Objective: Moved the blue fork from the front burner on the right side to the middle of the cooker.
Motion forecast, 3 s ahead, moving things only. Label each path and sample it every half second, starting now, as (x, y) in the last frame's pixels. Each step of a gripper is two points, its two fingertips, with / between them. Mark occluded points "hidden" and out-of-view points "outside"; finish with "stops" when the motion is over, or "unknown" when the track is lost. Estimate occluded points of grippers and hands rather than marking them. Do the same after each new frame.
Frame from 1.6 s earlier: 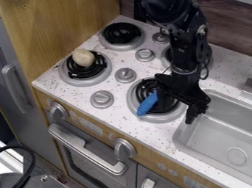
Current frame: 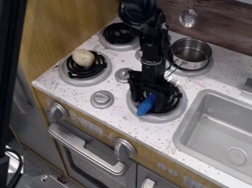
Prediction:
blue-handled fork: (155, 99) (152, 100) (146, 102) (135, 96) (111, 71) (113, 72) (115, 71)
black robot gripper: (135, 101)/(158, 111) (135, 103)/(151, 111) (132, 106)/(145, 112) (122, 102)/(135, 107) (100, 78)/(112, 82) (104, 78)/(115, 83) (104, 78)/(121, 83)

